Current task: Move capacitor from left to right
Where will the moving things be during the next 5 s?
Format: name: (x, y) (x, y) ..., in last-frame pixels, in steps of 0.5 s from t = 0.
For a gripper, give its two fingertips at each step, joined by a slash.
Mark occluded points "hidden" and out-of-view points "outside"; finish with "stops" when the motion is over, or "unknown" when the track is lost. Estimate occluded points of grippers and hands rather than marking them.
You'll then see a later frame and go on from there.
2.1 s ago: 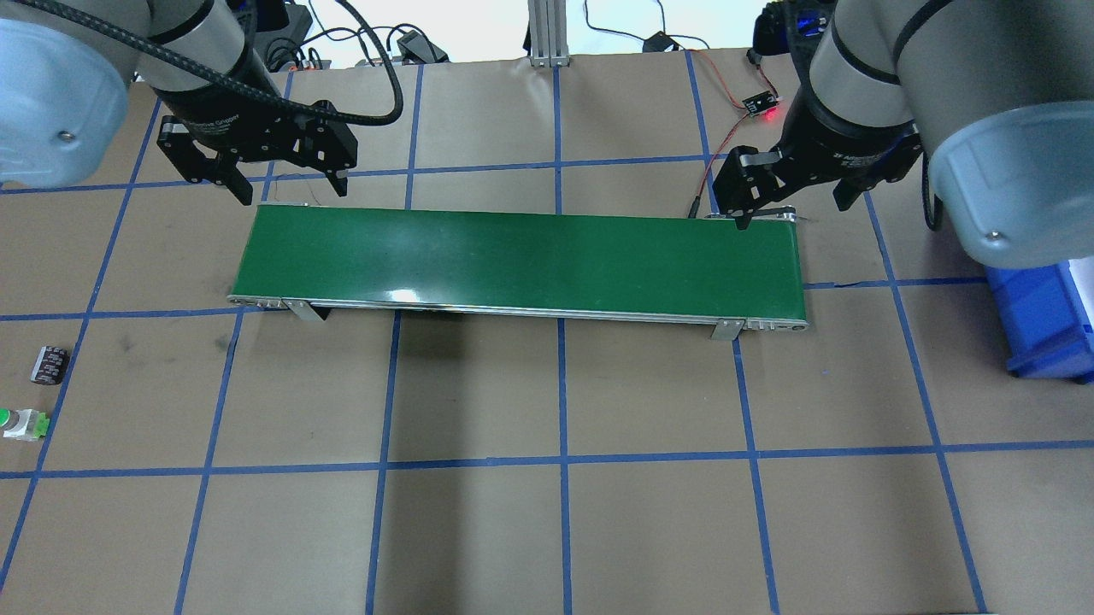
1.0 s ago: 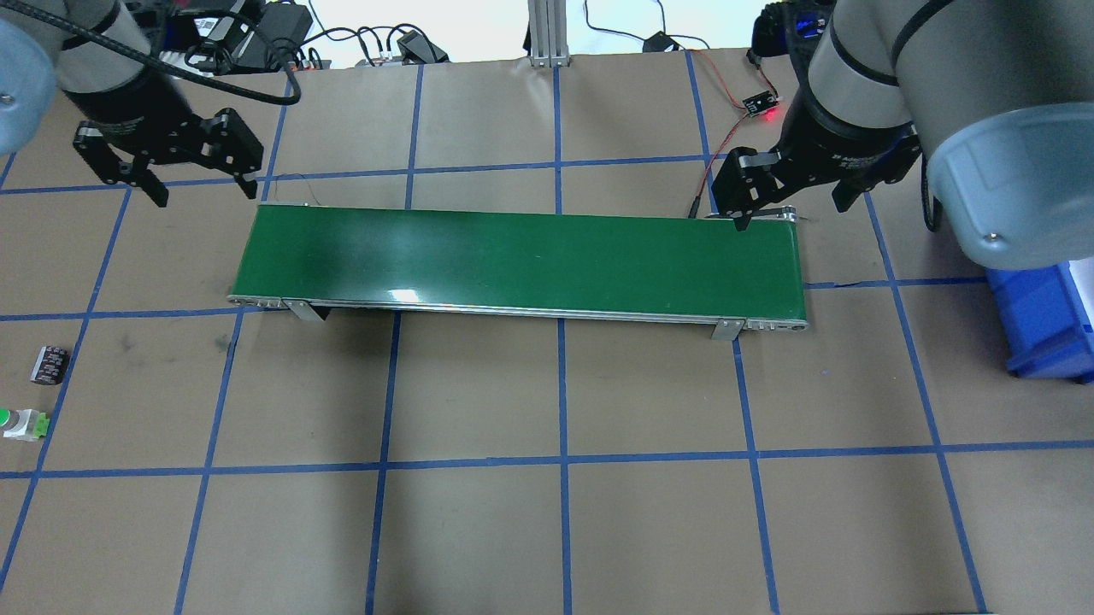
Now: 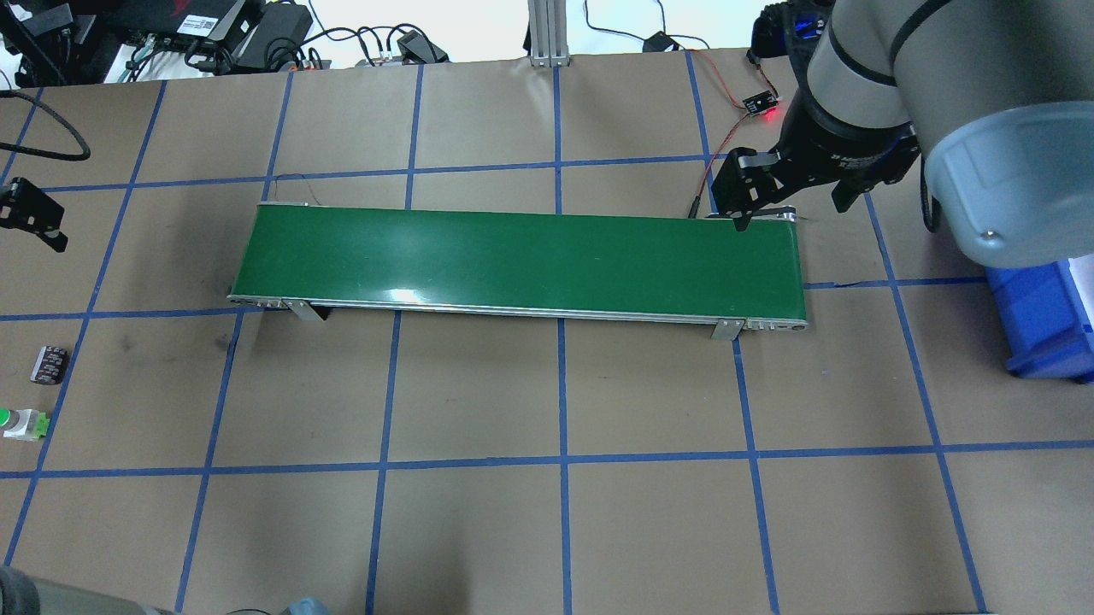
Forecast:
dark cylindrical capacitor: (50, 364) (50, 364) (50, 364) (50, 364) (50, 364) (49, 364) (41, 359) (79, 321) (151, 263) (212, 230) (253, 227)
robot's left gripper: outside/(63, 248) outside/(44, 309) outside/(58, 346) (12, 363)/(67, 361) (24, 367)/(68, 365) (49, 373)/(71, 371) (42, 369)/(61, 367) (71, 326)/(91, 326) (147, 266)/(168, 268) (208, 232)/(230, 234) (248, 235)/(270, 234)

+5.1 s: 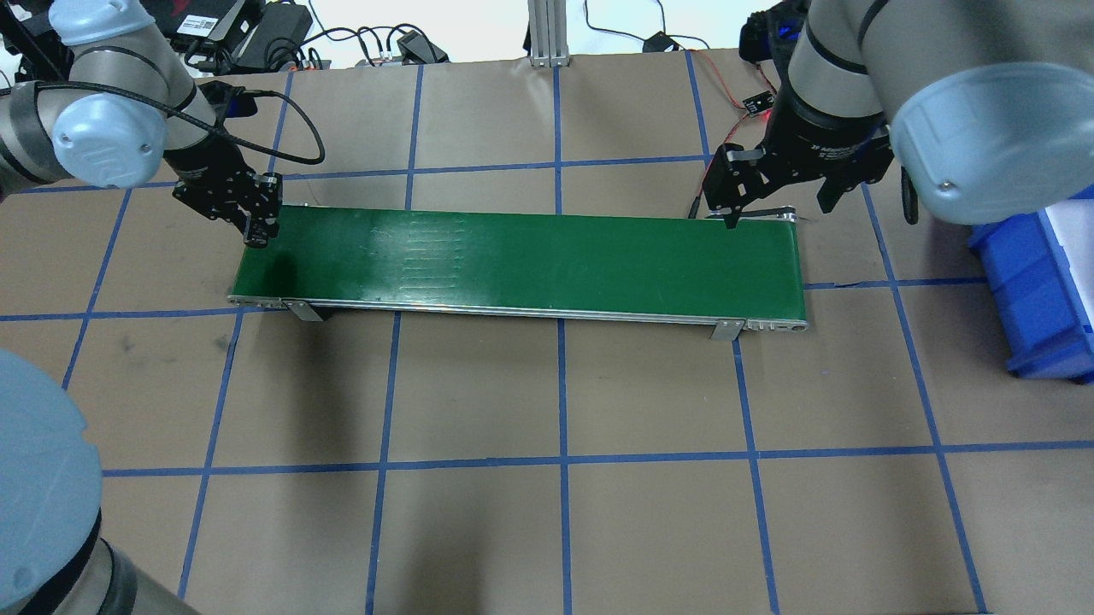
dark cylindrical capacitor: (258, 227) (285, 226) (292, 230) (303, 235) (321, 238) (350, 241) (378, 243) (405, 244) (433, 245) (461, 246) (490, 247)
robot's left gripper: (252, 235)/(274, 234) (283, 234)/(304, 233) (287, 236)/(309, 235) (293, 242)/(315, 241) (303, 245)/(338, 240) (316, 228)/(362, 221) (305, 214)/(377, 201) (266, 201)/(350, 187) (250, 193)/(338, 181) stops
robot's right gripper: (732, 220)/(820, 206) (720, 221)/(803, 209) (721, 220)/(802, 210) (721, 220)/(802, 210) (721, 219)/(802, 209) (722, 219)/(804, 209) (724, 217)/(805, 207) (707, 210)/(784, 203) (711, 205)/(780, 202) (716, 226)/(776, 225) (713, 231)/(772, 230)

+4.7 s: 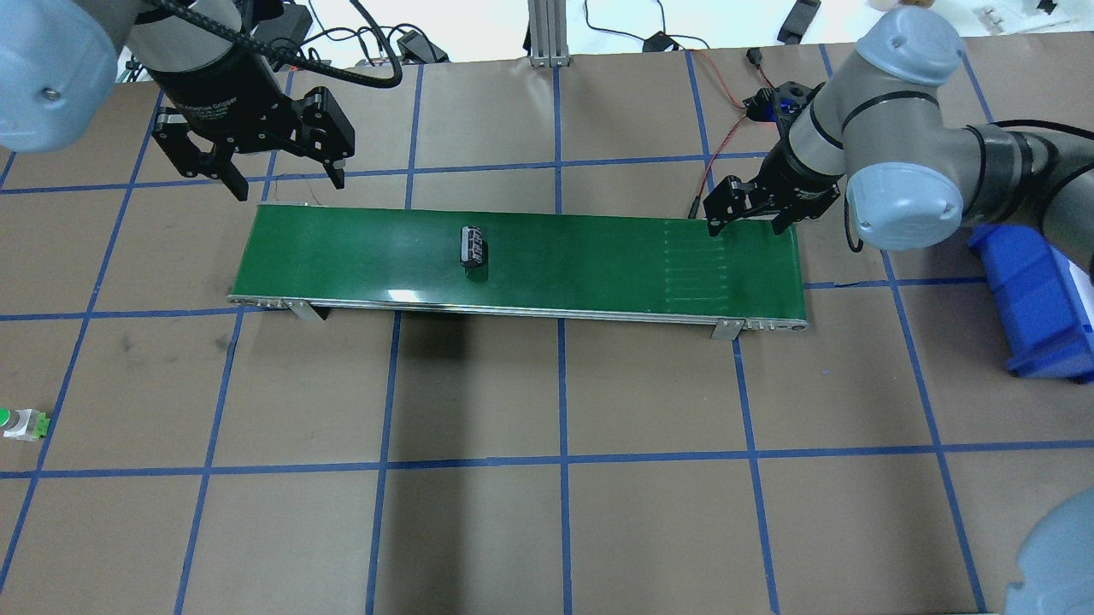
dark cylindrical capacitor: (472, 246) (501, 248) (530, 248) (559, 249) (587, 249) (616, 250) (646, 252) (677, 253) (705, 254) (732, 257) (808, 214)
robot's right gripper: (714, 228)/(773, 227) (712, 231)/(772, 231) (712, 230)/(772, 230) (713, 229)/(772, 229) (711, 228)/(770, 228) (707, 224)/(766, 225) (693, 227)/(752, 229) (681, 229)/(741, 232) (688, 235)/(744, 237) (710, 249)/(747, 249) (758, 226)/(782, 224)

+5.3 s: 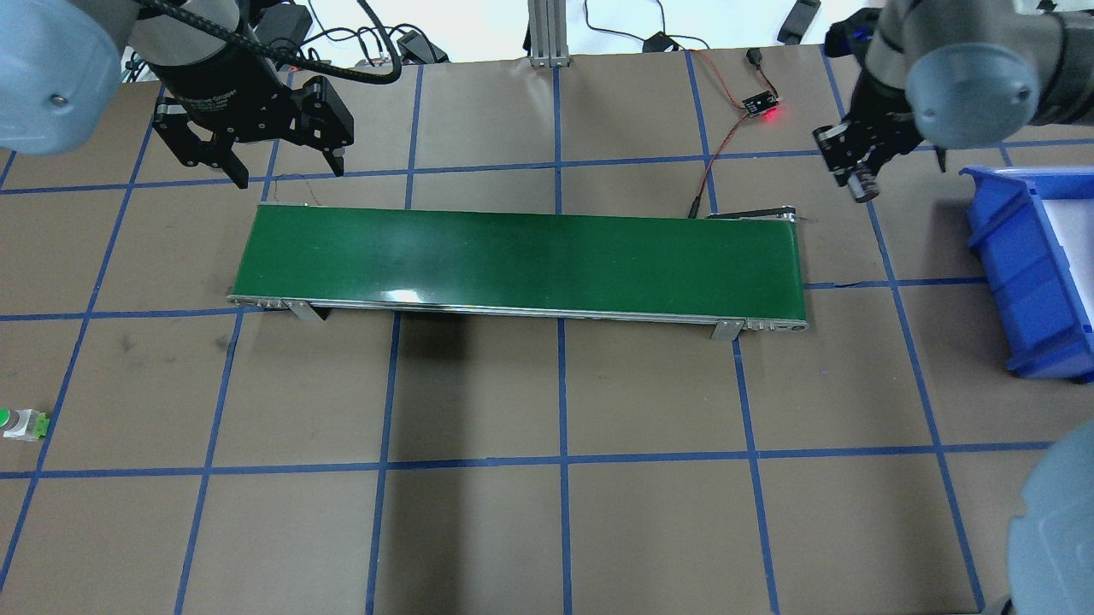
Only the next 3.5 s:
dark cylindrical capacitor: (860, 183) hidden (1082, 246) (1076, 251) stops
robot's right gripper: (838, 180)/(863, 175) (1024, 167)/(1048, 156) (1092, 234)/outside (1084, 250)/outside (1046, 202)/outside (883, 178)/(959, 150) (749, 202)/(837, 185) (740, 205)/(829, 190)

